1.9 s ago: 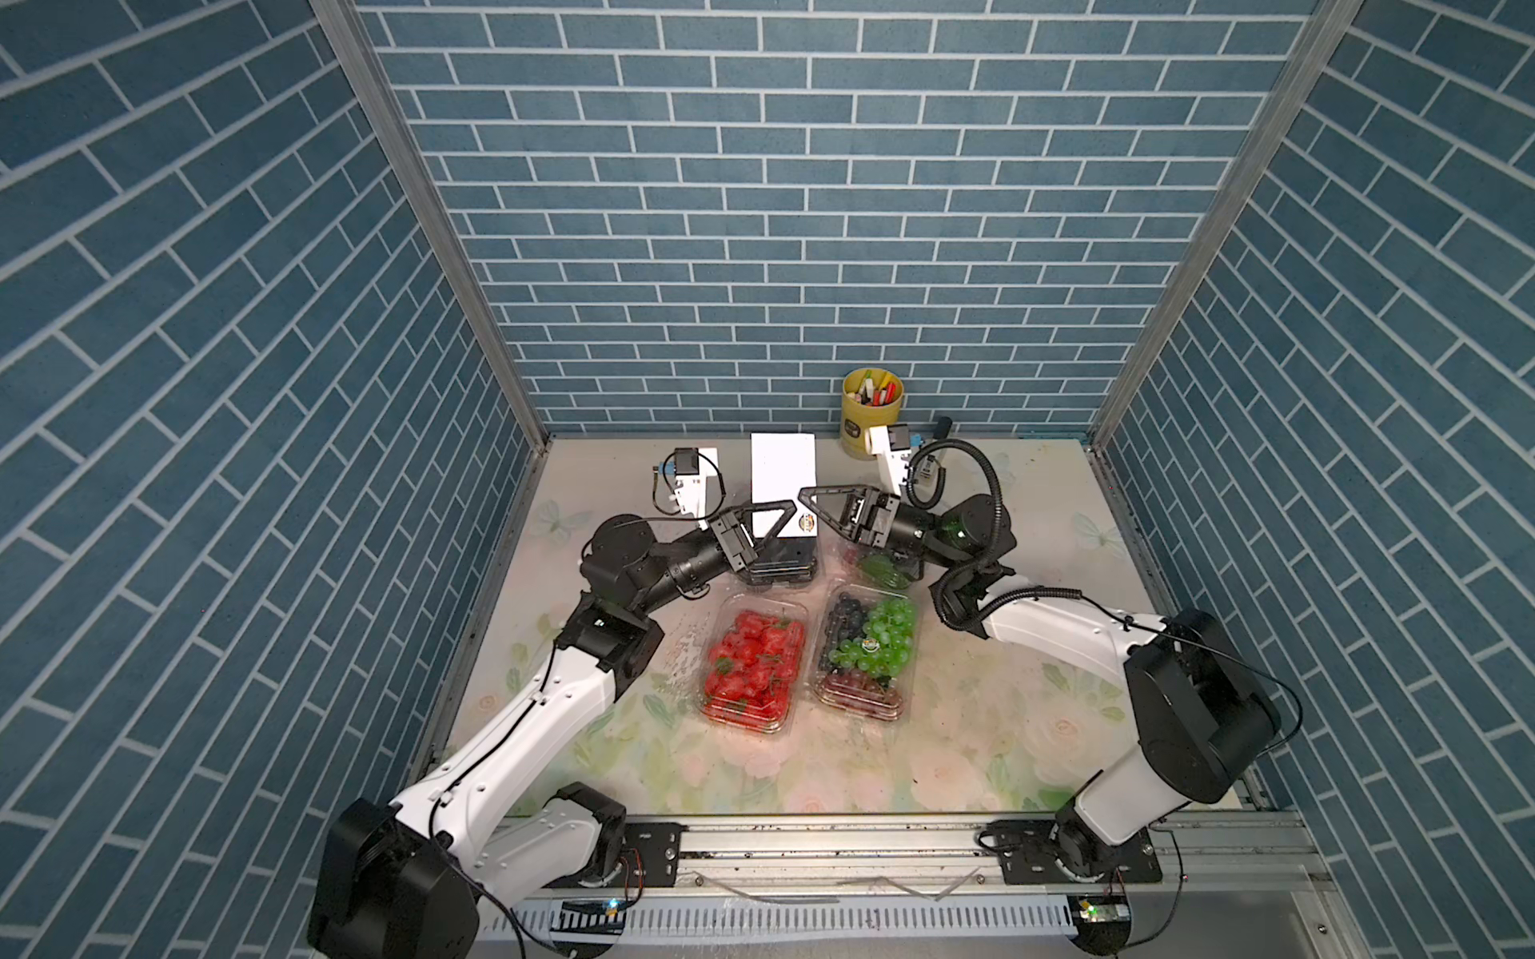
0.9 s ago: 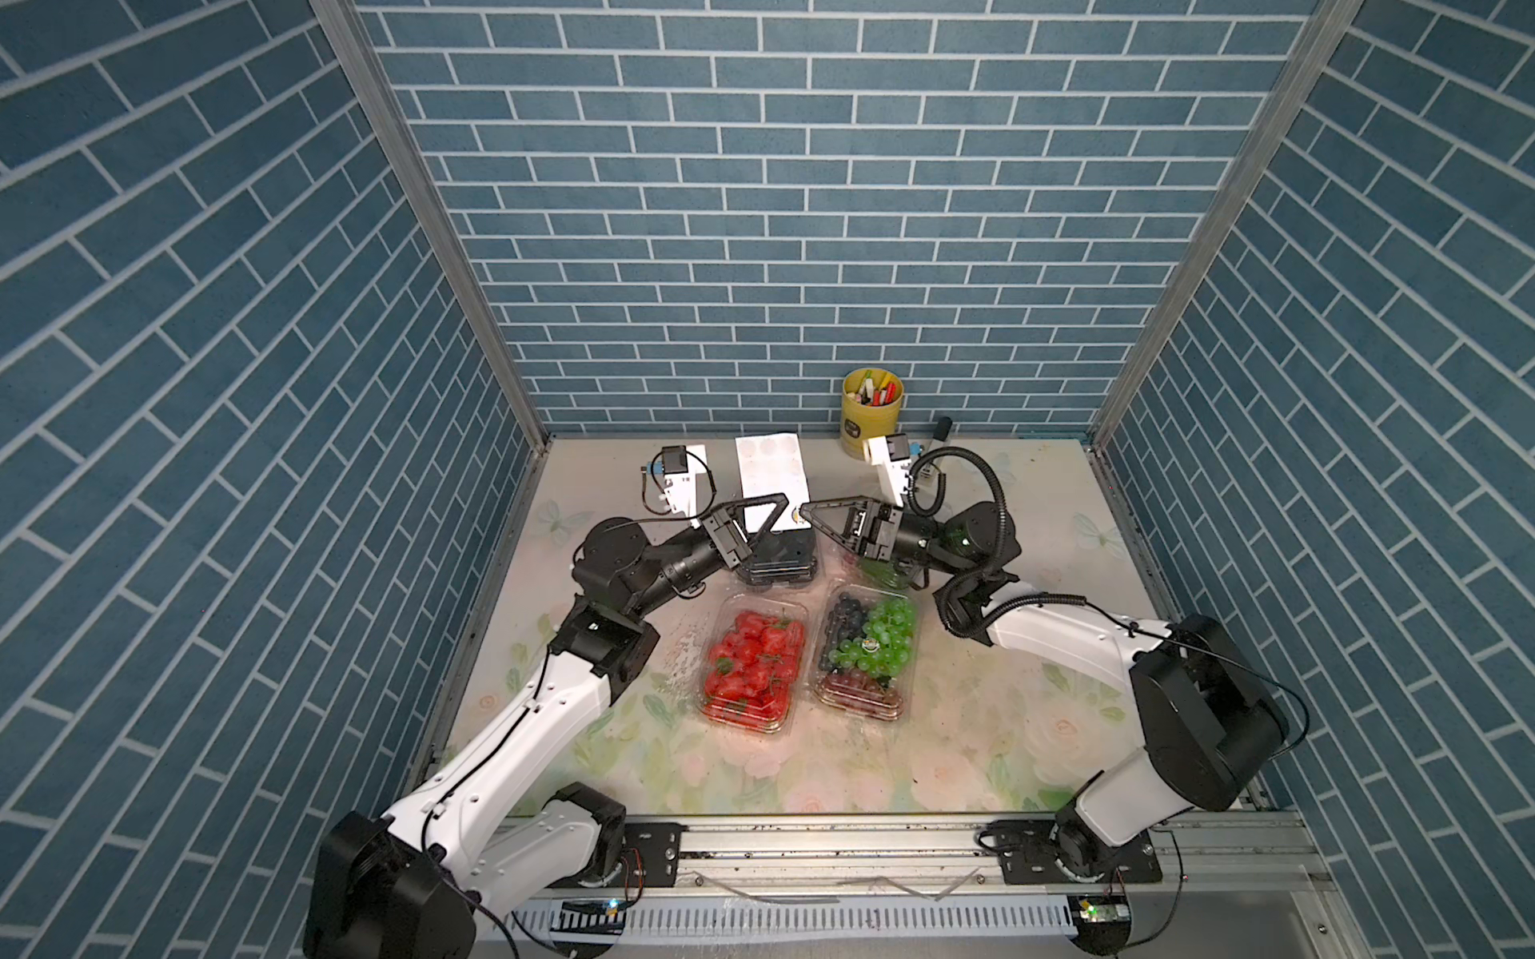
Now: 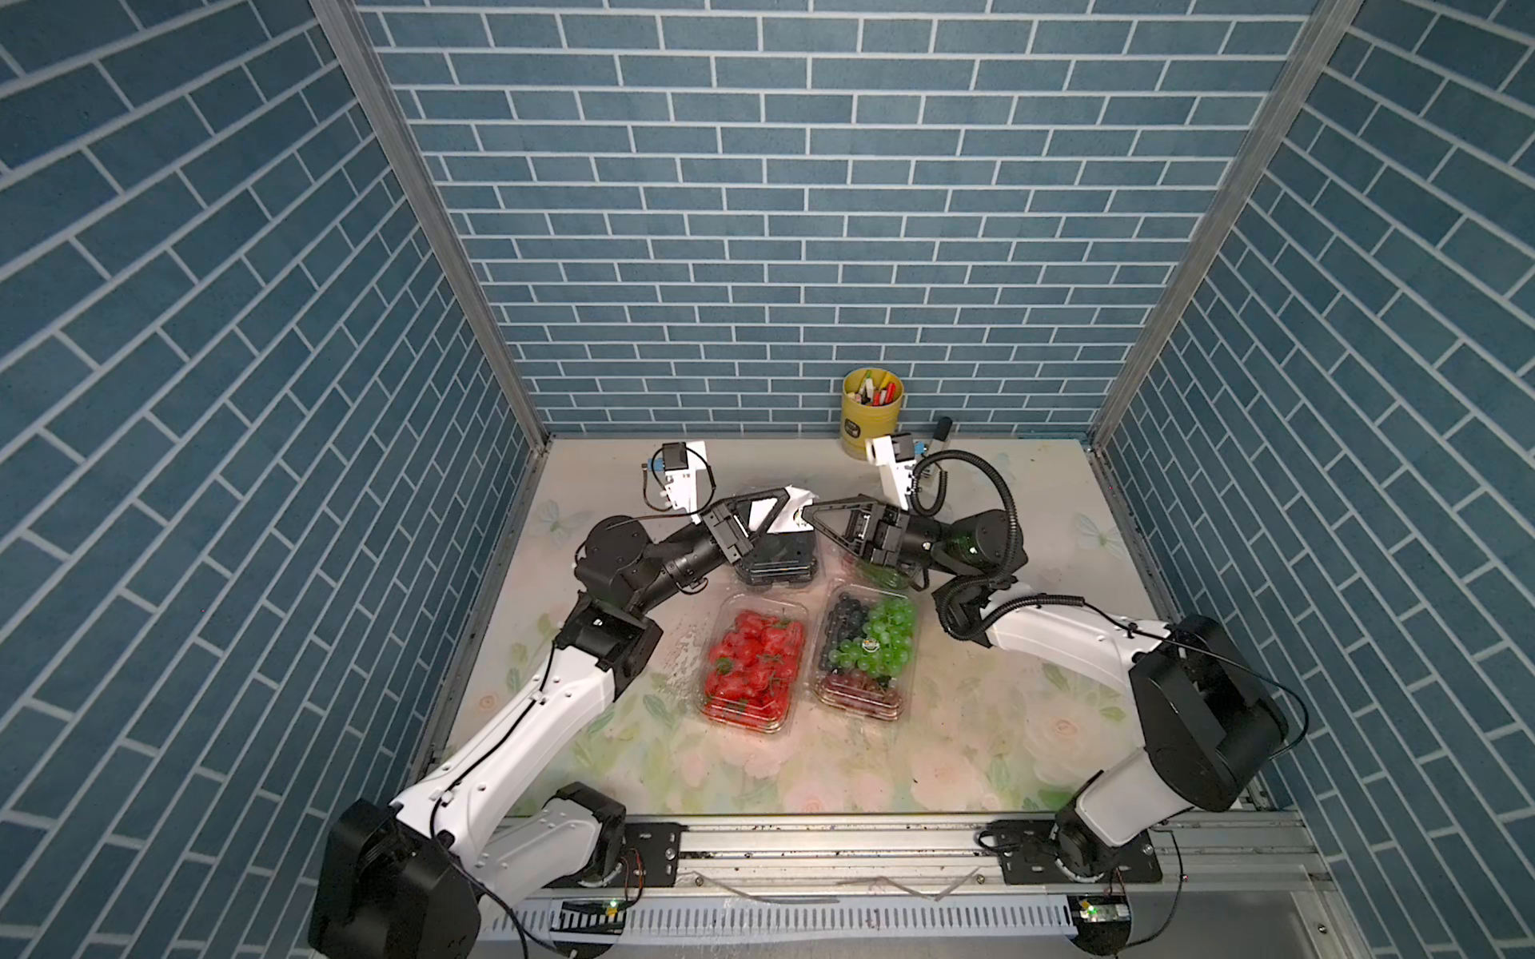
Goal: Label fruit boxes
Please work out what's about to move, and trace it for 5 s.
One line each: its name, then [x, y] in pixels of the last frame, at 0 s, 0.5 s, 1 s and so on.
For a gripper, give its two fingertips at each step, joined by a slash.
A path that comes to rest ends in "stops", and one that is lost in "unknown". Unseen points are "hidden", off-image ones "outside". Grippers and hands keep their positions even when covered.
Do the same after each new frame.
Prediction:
white sticker sheet: [779, 508] [782, 508] [785, 508] [780, 504] [776, 496] [775, 496] [776, 503] [777, 498] [776, 490] [775, 482] [775, 473]

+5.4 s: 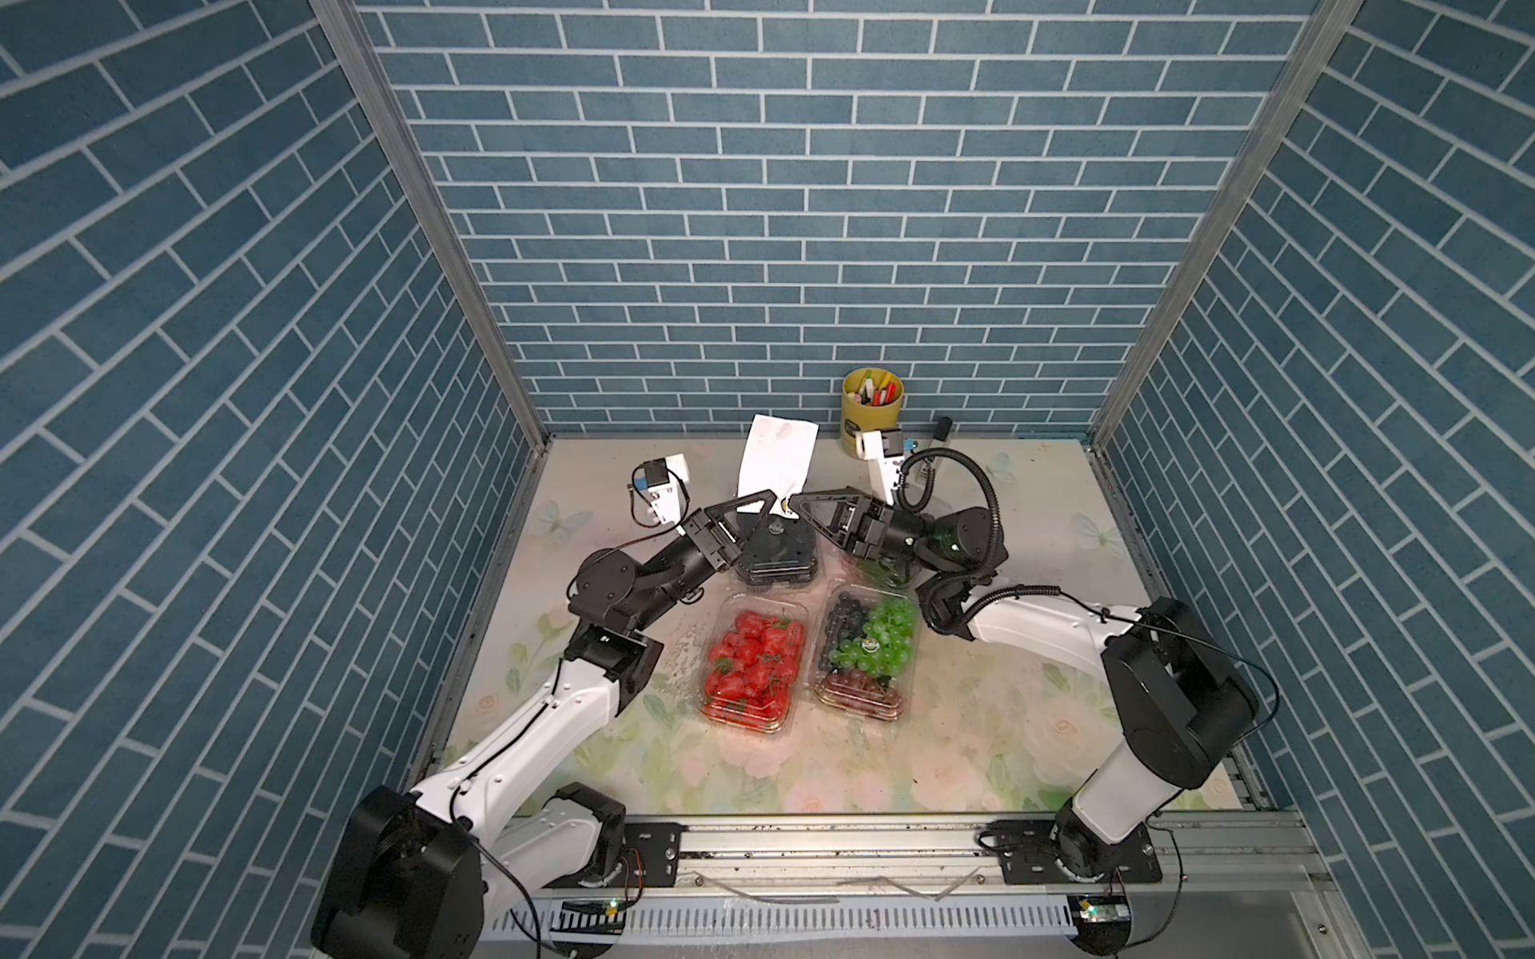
white sticker sheet: [775, 465] [772, 491] [772, 495] [771, 496] [773, 498] [777, 502] [782, 506] stops

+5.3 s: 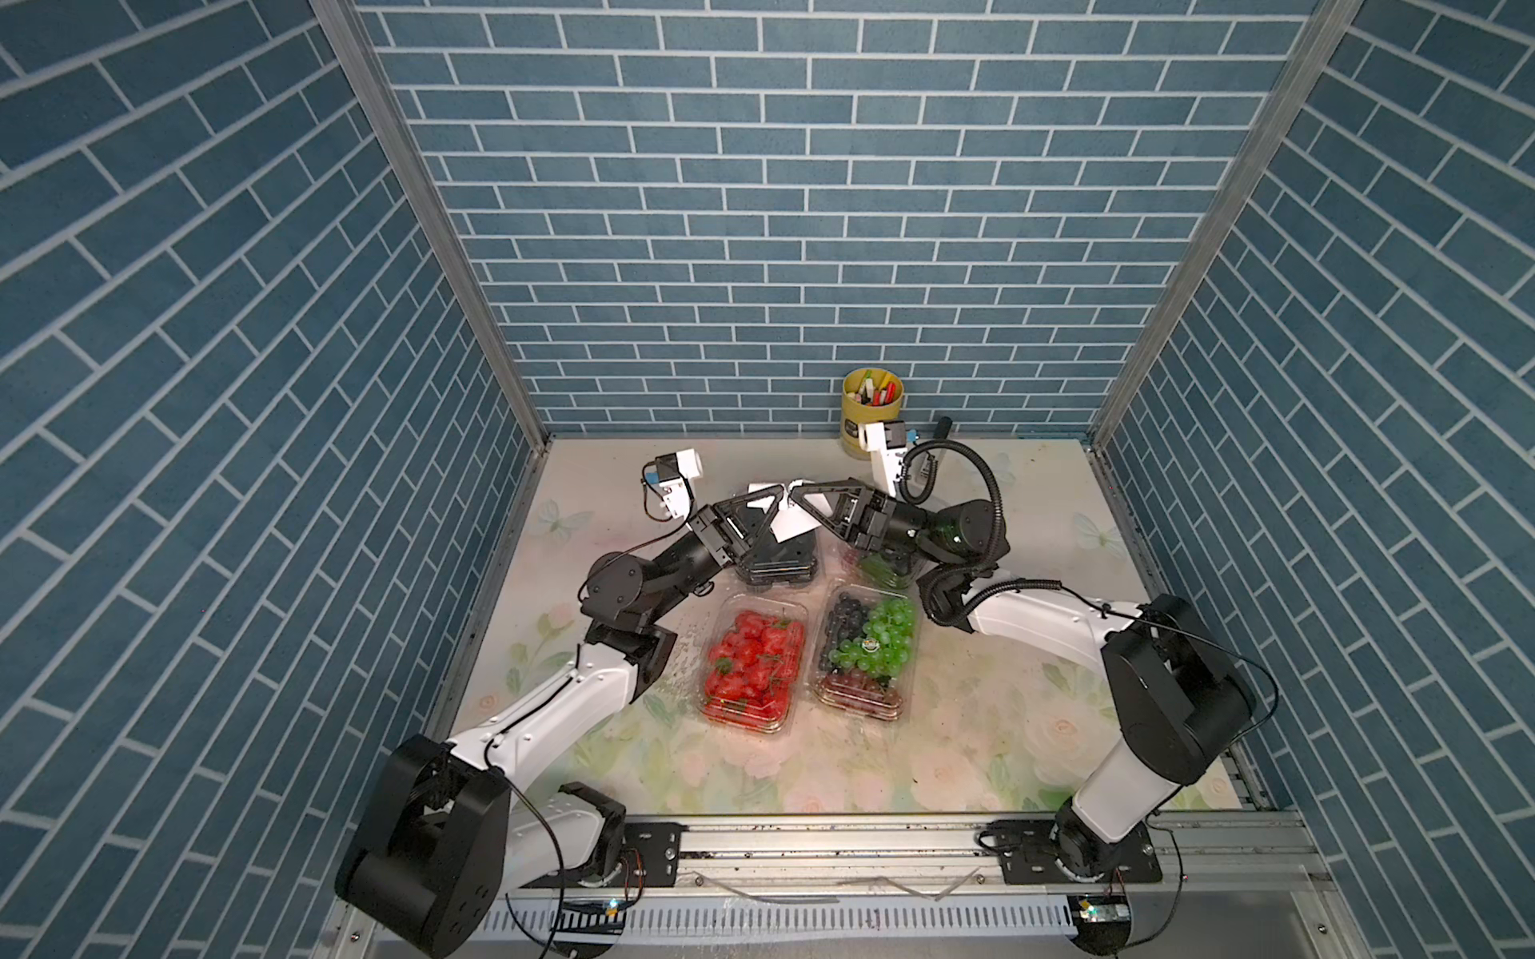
white sticker sheet: [789, 508] [777, 498] [750, 507] [731, 516] stops
small round fruit label: [794, 491] [794, 497] [771, 510] [752, 520] stops
robot's left gripper: [784, 491]/[784, 491] [781, 492]/[781, 491] [746, 502]/[747, 503] [736, 518]/[737, 519] stops
robot's right gripper: [792, 493]/[792, 493] [799, 497]/[794, 493] [831, 506]/[836, 503] [784, 514]/[796, 509] [750, 524]/[767, 519] [747, 524]/[765, 518] [741, 527]/[761, 519] [744, 528]/[766, 520] [756, 534]/[776, 528] [754, 525]/[767, 519] [744, 533]/[758, 527]

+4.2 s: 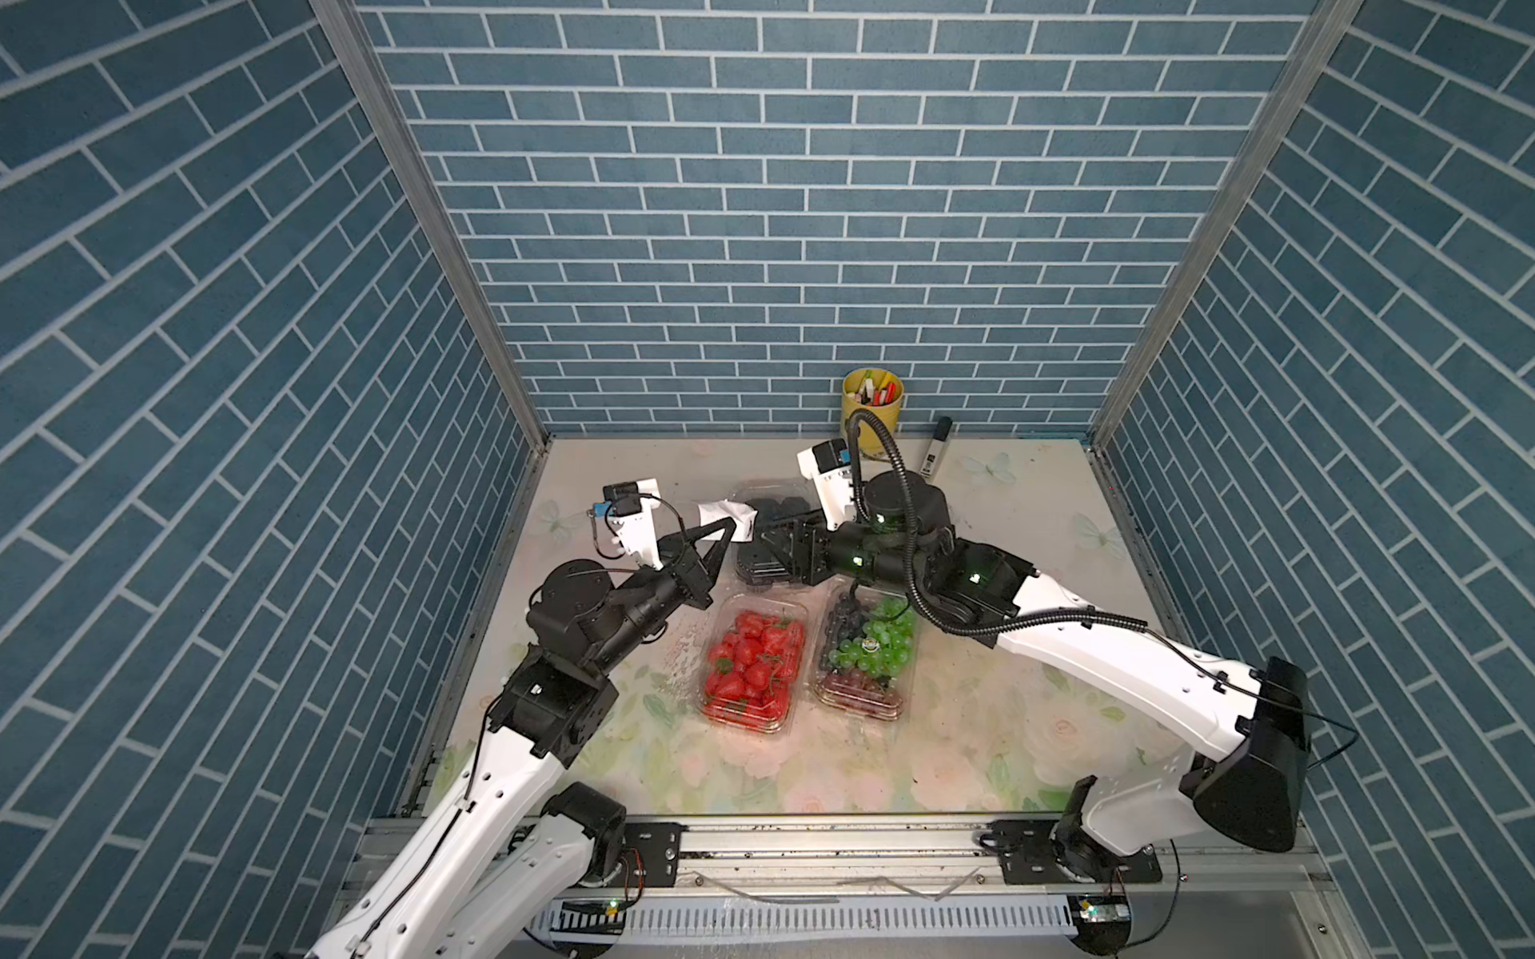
white sticker sheet: [727, 518] [727, 518] [727, 518] [724, 515] [724, 523] [712, 523] [715, 521] [718, 519] [715, 518] [699, 520] [665, 531]
small round fruit label: [746, 523] [745, 523] [744, 523] [744, 523] [744, 527] [732, 527] [733, 527] [735, 526] [743, 529] [764, 542] [770, 575]
robot's left gripper: [733, 522]/[734, 522] [733, 522]/[733, 522] [733, 522]/[734, 522] [733, 522]/[734, 522] [729, 524]/[731, 524] [718, 523]/[720, 523] [726, 525]/[727, 525] [728, 526]/[729, 526] [727, 525]/[728, 525] [712, 520]/[713, 520] [672, 531]/[673, 531]
robot's right gripper: [756, 530]/[772, 524] [750, 528]/[763, 522] [743, 529]/[757, 523] [745, 528]/[750, 526] [753, 525]/[753, 524] [777, 529]/[777, 529] [745, 522]/[757, 518] [734, 531]/[746, 527] [741, 530]/[741, 530] [764, 537]/[764, 537] [767, 588]/[768, 588]

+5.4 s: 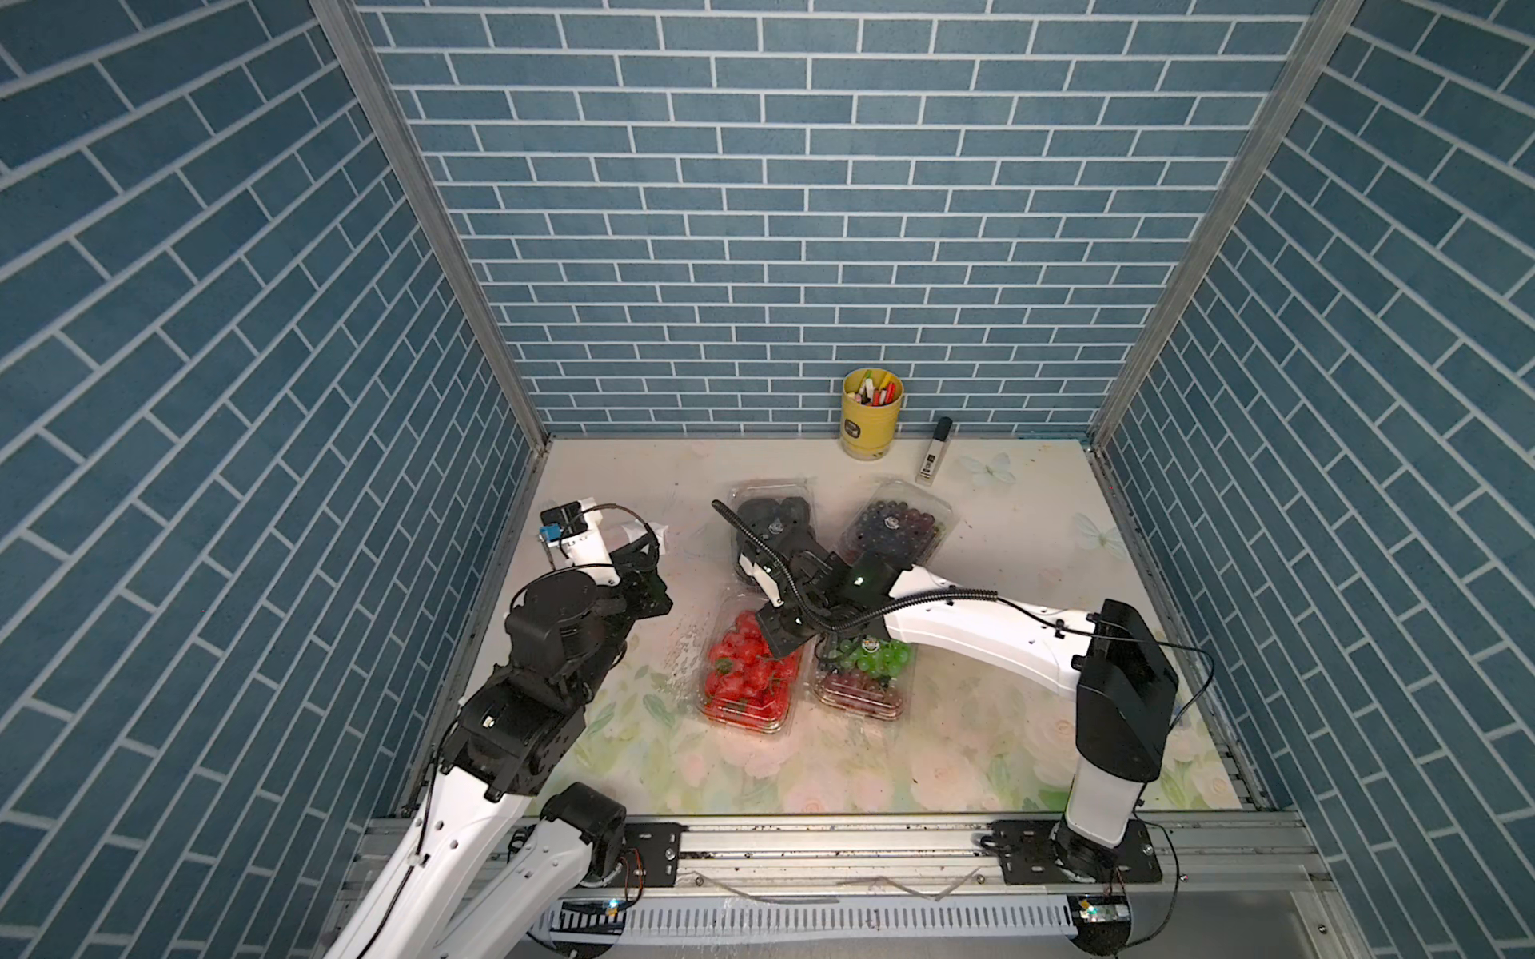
white sticker sheet: [640, 539] [640, 539] [640, 537] [640, 537] [626, 543] [578, 563] [578, 563] [583, 563] [585, 563] [589, 561] [605, 557]
robot's left gripper: [655, 537]/[656, 537] [656, 538]/[657, 538] [659, 538]/[660, 538] [659, 538]/[660, 538] [658, 539]/[660, 539] [599, 553]/[601, 552] [599, 554]/[600, 553] [603, 555]/[605, 554] stops
robot's right gripper: [765, 627]/[765, 627] [757, 642]/[757, 641] [751, 653]/[751, 652] [738, 660]/[744, 655] [731, 666]/[734, 663] [725, 670]/[730, 666] [736, 641]/[736, 641] [739, 656]/[740, 656] [748, 650]/[748, 650] [742, 658]/[742, 658] [732, 662]/[732, 662]

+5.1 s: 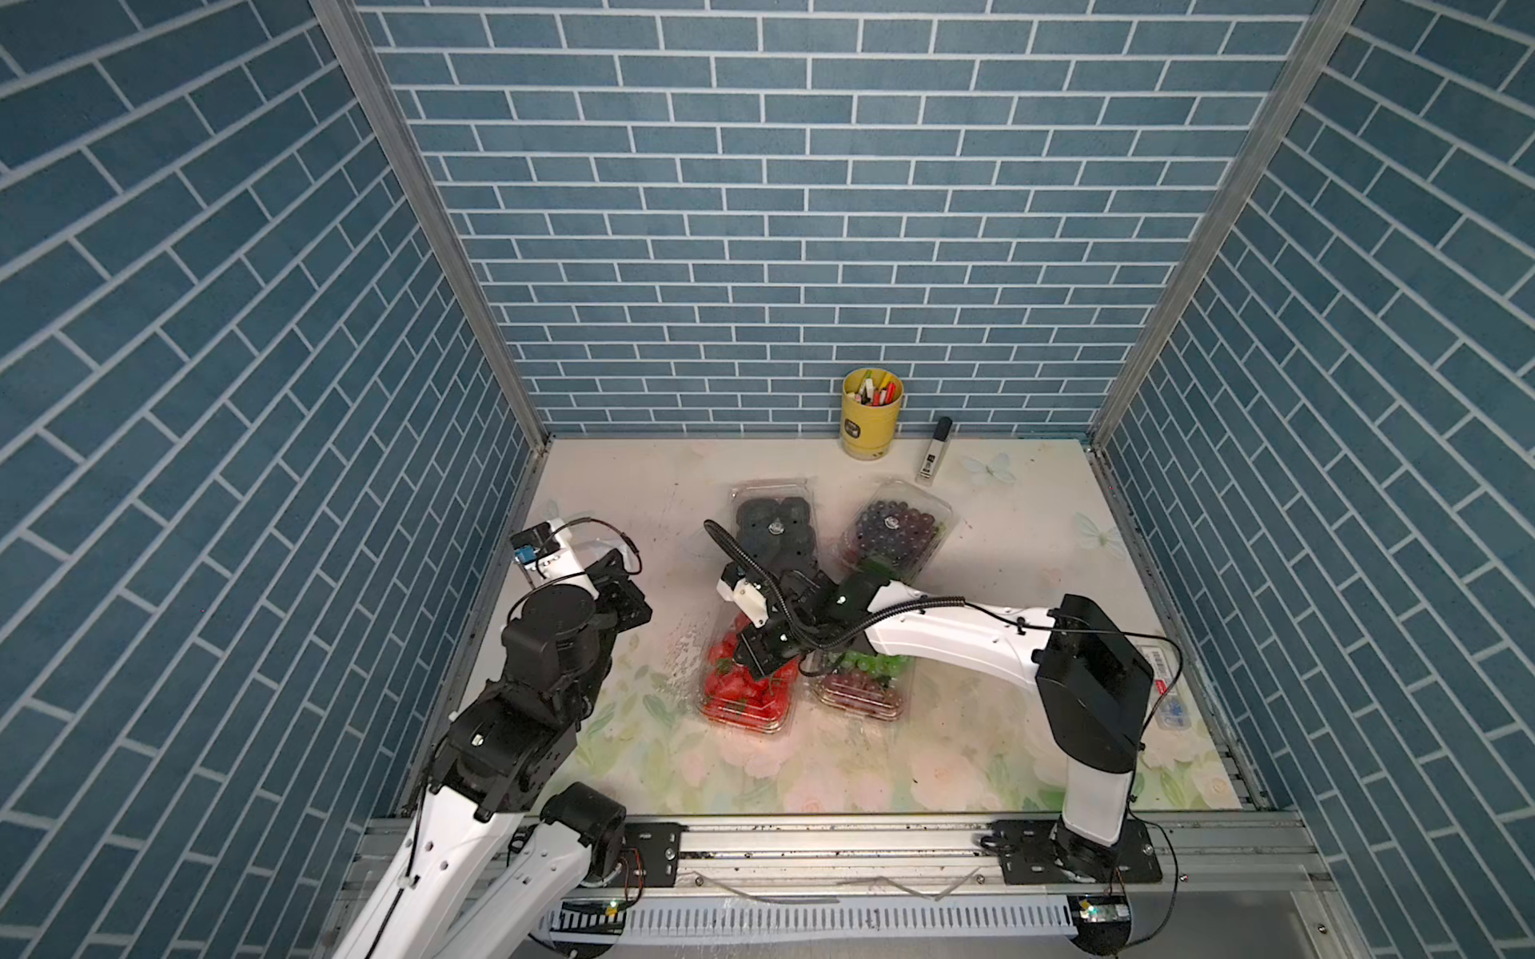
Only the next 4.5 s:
white sticker sheet: [607, 556] hidden [672, 607] [681, 598] [698, 595] stops
robot's left gripper: [620, 553]/[621, 553] [653, 557]/[654, 556] [674, 583]/[680, 579] [632, 633]/[668, 607] [552, 594]/[611, 558] [561, 589]/[622, 575] [581, 568]/[642, 562] stops
robot's right gripper: [734, 659]/[734, 659] [841, 594]/[841, 594] [967, 568]/[989, 568] [995, 560]/[1038, 568] [1045, 563]/[1113, 583] [1049, 577]/[1108, 592] [1036, 565]/[1096, 578] [1032, 565]/[1092, 577] [1019, 563]/[1075, 569] unknown

